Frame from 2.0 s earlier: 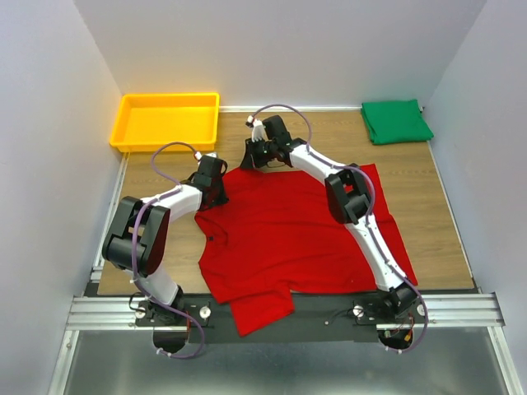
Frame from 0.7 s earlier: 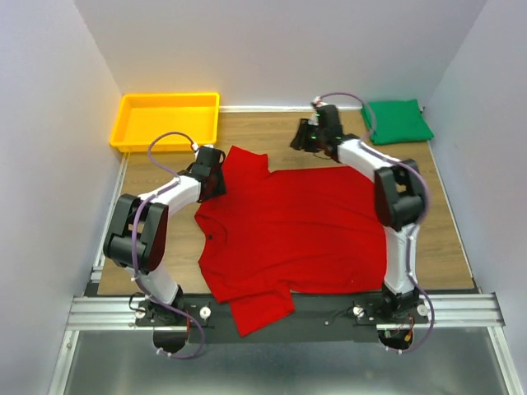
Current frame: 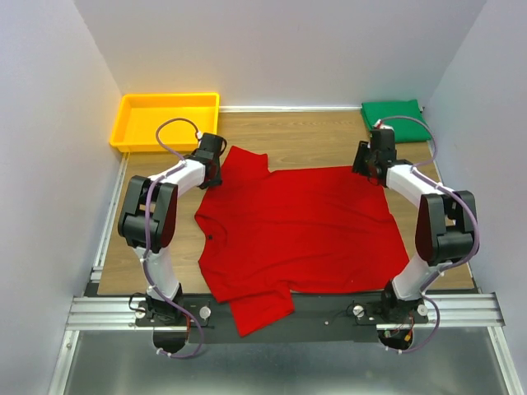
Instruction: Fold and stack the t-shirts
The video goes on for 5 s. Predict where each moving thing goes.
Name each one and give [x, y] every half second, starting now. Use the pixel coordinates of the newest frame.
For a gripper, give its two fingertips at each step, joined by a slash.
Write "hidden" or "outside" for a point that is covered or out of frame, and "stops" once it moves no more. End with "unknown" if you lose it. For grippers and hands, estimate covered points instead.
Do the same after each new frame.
red t-shirt: [295, 235] [295, 235] [294, 234] [294, 234] [293, 233] [293, 233] [293, 228] [293, 218] [294, 219] [294, 224] [294, 228]
robot's left gripper: [206, 183]/[213, 183] [206, 184]/[213, 183] [210, 181]/[210, 181] [211, 179]/[211, 179] [211, 178]/[211, 178] [210, 177]/[210, 177] [208, 173]/[208, 173] [210, 158]/[210, 158] [207, 155]/[207, 155] [205, 174]/[205, 174] [204, 181]/[204, 181]
robot's right gripper: [354, 167]/[365, 170] [366, 166]/[378, 170] [377, 164]/[388, 168] [365, 162]/[375, 165] [368, 163]/[373, 164] [371, 163]/[371, 163] [381, 159]/[381, 159] [382, 148]/[382, 148] [387, 146]/[387, 146] [386, 166]/[386, 166] [390, 172]/[390, 172]

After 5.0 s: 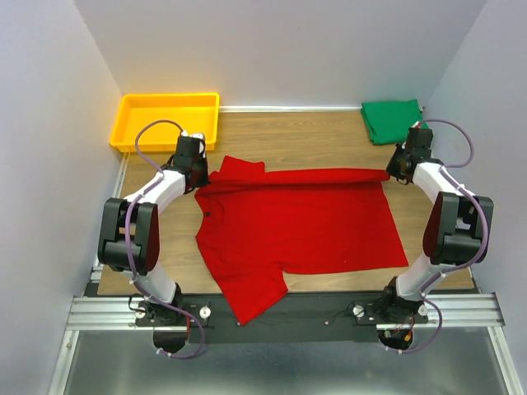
robot's left gripper: [204, 181]/[204, 181] [207, 190]/[207, 190] [201, 190]/[211, 189] [185, 180]/[204, 178] [182, 183]/[201, 181] [182, 183]/[201, 181] [183, 184]/[202, 182] [187, 186]/[205, 185] [193, 189]/[210, 188] stops
robot's right gripper: [390, 172]/[390, 172] [390, 185]/[390, 185] [380, 182]/[391, 188] [297, 152]/[308, 154] [262, 164]/[271, 167] [256, 173]/[256, 173] [250, 187]/[250, 187] [258, 217]/[258, 217] [257, 239]/[262, 236] [252, 217]/[258, 211] [258, 193]/[269, 188]

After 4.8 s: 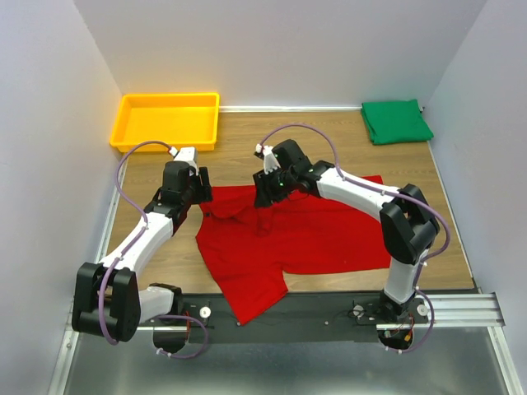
robot's left gripper: [193, 189]/[211, 188] [193, 189]/[211, 188] [191, 191]/[208, 190] [207, 196]/[223, 195] [214, 208]/[228, 207] [210, 207]/[225, 205] [181, 199]/[196, 195] [178, 199]/[193, 194] [178, 198]/[193, 194] [179, 199]/[194, 195] [184, 200]/[198, 196]
robot's right gripper: [255, 205]/[264, 199] [249, 203]/[258, 198] [243, 244]/[250, 237] [253, 226]/[257, 223] [270, 226]/[274, 223] [278, 224]/[283, 222] [235, 241]/[239, 236] [235, 250]/[239, 245] [238, 245]/[238, 245] [239, 244]/[239, 244] [241, 248]/[248, 238]

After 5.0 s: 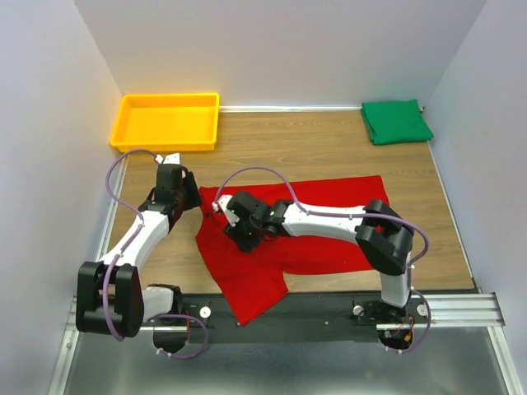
red t-shirt: [296, 236] [296, 236] [299, 226] [306, 212] [310, 207] [310, 207] [309, 208] [309, 208] [306, 209] stops
robot's left gripper: [184, 200]/[198, 196] [205, 197]/[206, 197] [210, 185]/[210, 185] [213, 170]/[214, 170] [214, 154]/[225, 152] [222, 235]/[233, 234] [228, 240]/[235, 239] [233, 238]/[233, 238] [221, 235]/[221, 235] [223, 231]/[223, 231] [223, 229]/[223, 229]
robot's right gripper: [241, 247]/[248, 238] [335, 187]/[345, 187] [374, 187]/[383, 192] [383, 165]/[391, 171] [373, 160]/[382, 165] [360, 198]/[370, 201] [360, 206]/[370, 210] [360, 206]/[370, 210] [367, 211]/[391, 224] [400, 227]/[413, 245] [406, 232]/[415, 247]

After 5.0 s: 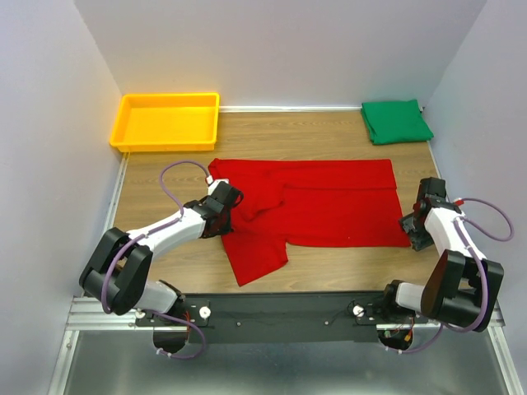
red t-shirt: [303, 210] [303, 210] [304, 208] [306, 204] [309, 201] [308, 195] [305, 190] [304, 189] stops
robot's left gripper: [223, 229]/[223, 229] [222, 231]/[222, 231] [222, 230]/[222, 230] [222, 231]/[222, 231] [220, 219]/[220, 219] [220, 203]/[220, 203] [218, 197]/[218, 197] [216, 193]/[216, 193] [216, 185]/[216, 185] stops
robot's right gripper: [406, 232]/[415, 247] [405, 238]/[414, 251] [407, 239]/[412, 248] [410, 241]/[410, 241] [416, 230]/[416, 230] [417, 212]/[417, 212] [411, 200]/[411, 200] [408, 194]/[408, 194] [406, 193]/[406, 193] [404, 191]/[404, 191] [401, 190]/[401, 190]

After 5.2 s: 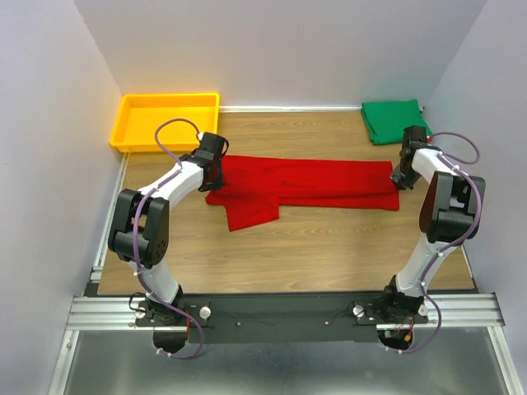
robot's left gripper: [213, 187]/[214, 187] [191, 175]/[211, 172] [166, 183]/[187, 177] [158, 185]/[178, 177] [158, 183]/[178, 175] [159, 183]/[179, 175] [163, 184]/[183, 177] [182, 195]/[200, 189] [195, 207]/[210, 198] [199, 206]/[212, 197] [200, 208]/[213, 199]
robot's right gripper: [399, 189]/[399, 189] [380, 166]/[401, 176] [282, 194]/[299, 191] [233, 228]/[244, 221] [236, 222]/[236, 222] [238, 177]/[238, 177] [245, 162]/[247, 161] [269, 154]/[286, 146] [382, 173]/[398, 184] [389, 201]/[396, 216] [391, 202]/[394, 209]

